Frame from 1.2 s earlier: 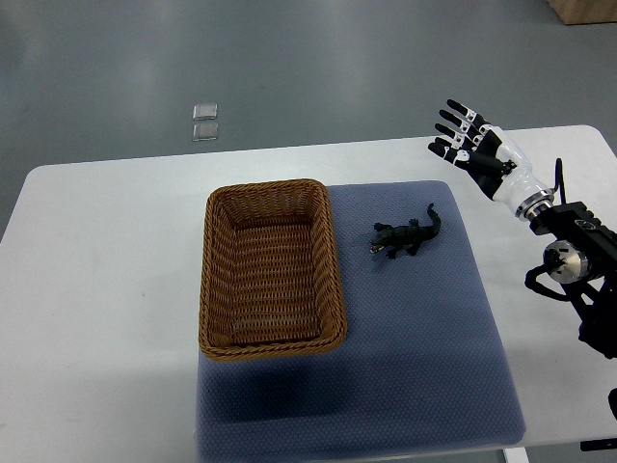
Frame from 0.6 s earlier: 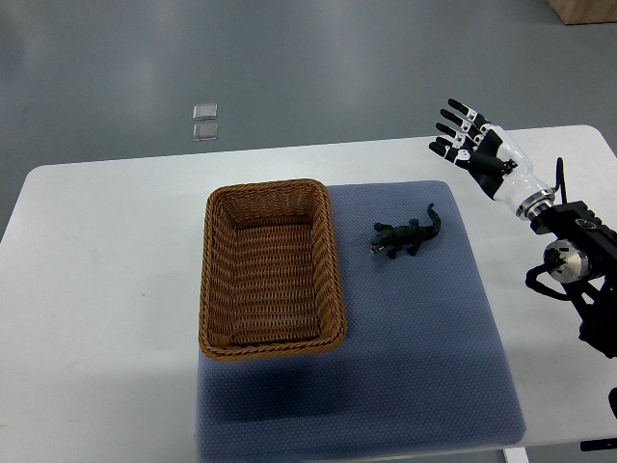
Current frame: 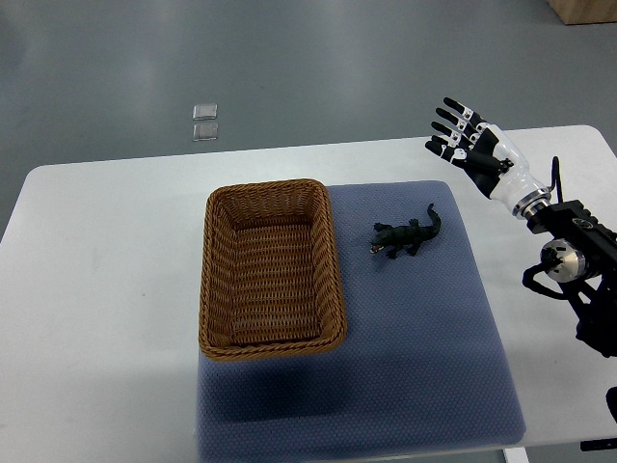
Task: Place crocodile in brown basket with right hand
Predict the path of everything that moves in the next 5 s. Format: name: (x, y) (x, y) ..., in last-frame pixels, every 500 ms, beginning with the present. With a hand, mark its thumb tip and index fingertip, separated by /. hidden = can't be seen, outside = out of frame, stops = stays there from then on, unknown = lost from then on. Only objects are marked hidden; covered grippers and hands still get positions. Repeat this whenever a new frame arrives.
white and black robot hand: (427, 145)/(445, 100) (427, 140)/(445, 95) (421, 149)/(435, 99) (414, 160)/(421, 105) (411, 174)/(408, 116) (422, 203)/(391, 154) (433, 232)/(375, 192) (432, 242)/(369, 209) (428, 247)/(365, 221) (428, 246)/(372, 229) (428, 245)/(375, 231)

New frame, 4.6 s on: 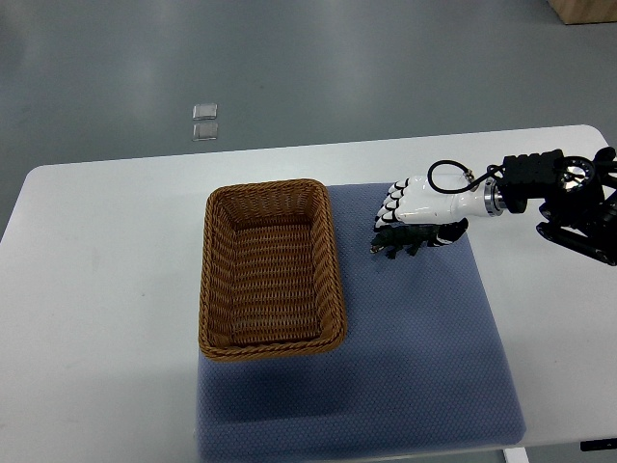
dark green toy crocodile: (406, 235) (406, 235) (406, 236) (407, 235) (399, 220) (359, 170) (248, 205) (235, 265) (235, 275) stops
white and black robot hand: (429, 244)/(375, 230) (427, 245)/(375, 231) (425, 247)/(375, 234) (423, 246)/(375, 234) (416, 229)/(367, 216) (384, 179)/(334, 160) (286, 207)/(225, 194) (271, 249)/(212, 243) (290, 234)/(223, 209) (343, 186)/(311, 142) (405, 133)/(419, 70)

